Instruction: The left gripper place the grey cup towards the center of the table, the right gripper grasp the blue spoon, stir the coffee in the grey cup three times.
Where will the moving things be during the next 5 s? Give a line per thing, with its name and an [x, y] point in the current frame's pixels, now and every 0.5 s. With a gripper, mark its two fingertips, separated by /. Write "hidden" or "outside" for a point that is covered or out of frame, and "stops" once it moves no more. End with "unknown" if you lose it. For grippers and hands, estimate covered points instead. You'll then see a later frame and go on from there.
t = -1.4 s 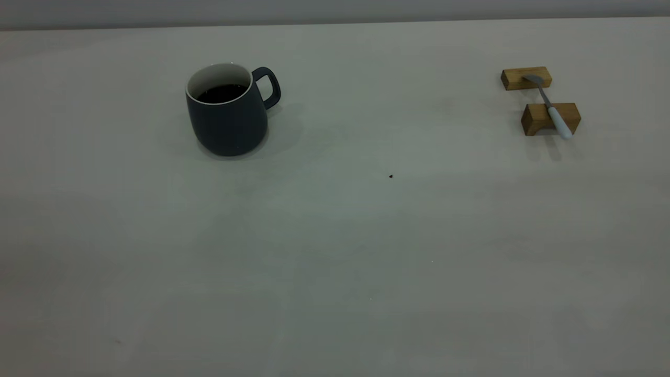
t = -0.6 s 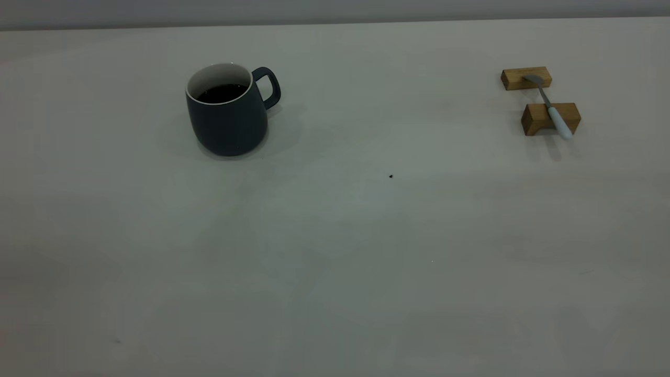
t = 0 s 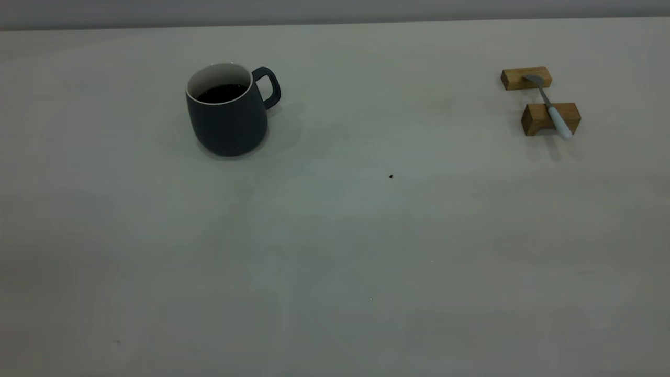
dark grey cup of coffee: [229, 109] [229, 109] [229, 109] [229, 109] [229, 109] [261, 108] [307, 108] [349, 109] [370, 111] [383, 112] [383, 112]
robot's left gripper: outside outside outside [27, 41]/[64, 57] [166, 63]/[172, 92] [217, 74]/[213, 104] [265, 74]/[261, 106] [325, 71]/[322, 106] [349, 77]/[349, 112] [220, 14]/[240, 34] outside

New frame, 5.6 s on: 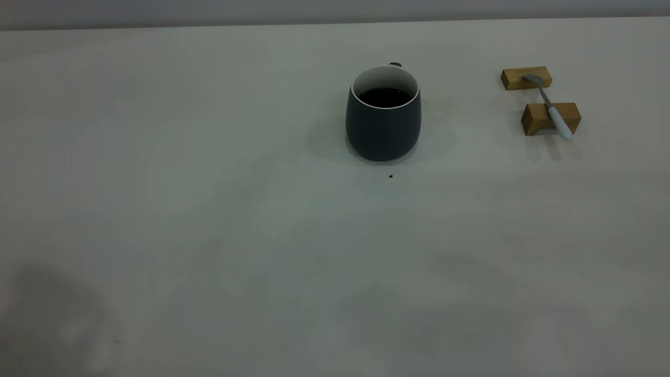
robot's right gripper: outside outside outside outside outside outside outside outside [601, 60]/[648, 62] [556, 94]/[602, 91] [538, 120]/[579, 118]

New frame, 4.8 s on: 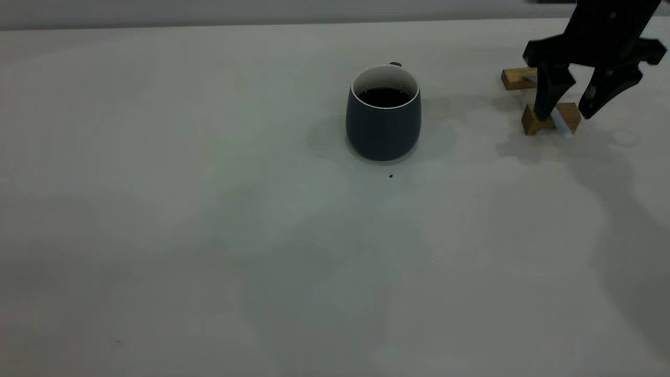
blue-handled spoon: [550, 107] [550, 107] [549, 107] [549, 107] [511, 64] [473, 22] hidden hidden [389, 43] [388, 60] [387, 65]
robot's right gripper: [541, 114]/[583, 111] [535, 132]/[574, 129] [531, 137]/[570, 134] [544, 137]/[559, 136] [554, 96]/[563, 96] [393, 30]/[399, 39] outside outside outside [374, 44]/[374, 50] [366, 27]/[364, 33]

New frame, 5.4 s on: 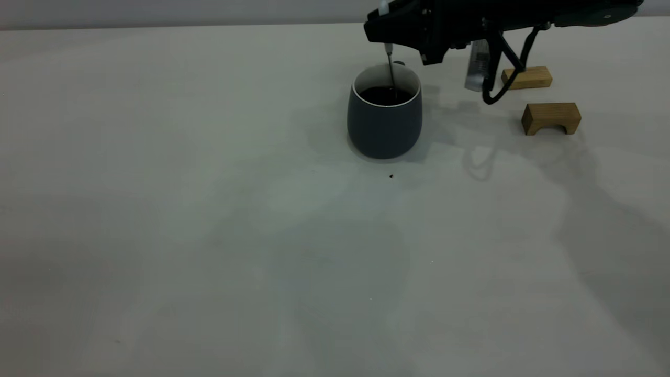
blue-handled spoon: [389, 59] [388, 68] [389, 68] [393, 76] [380, 69] [394, 67] [402, 84] [395, 85] [384, 83] [375, 81] [376, 81]
robot's right gripper: [376, 24]/[373, 30] [385, 45]/[386, 52] [363, 26]/[360, 33] [385, 47]/[385, 54] [350, 23]/[349, 29] [382, 32]/[381, 38] [386, 58]/[387, 65] [385, 53]/[387, 69] [391, 4]/[412, 54] outside outside

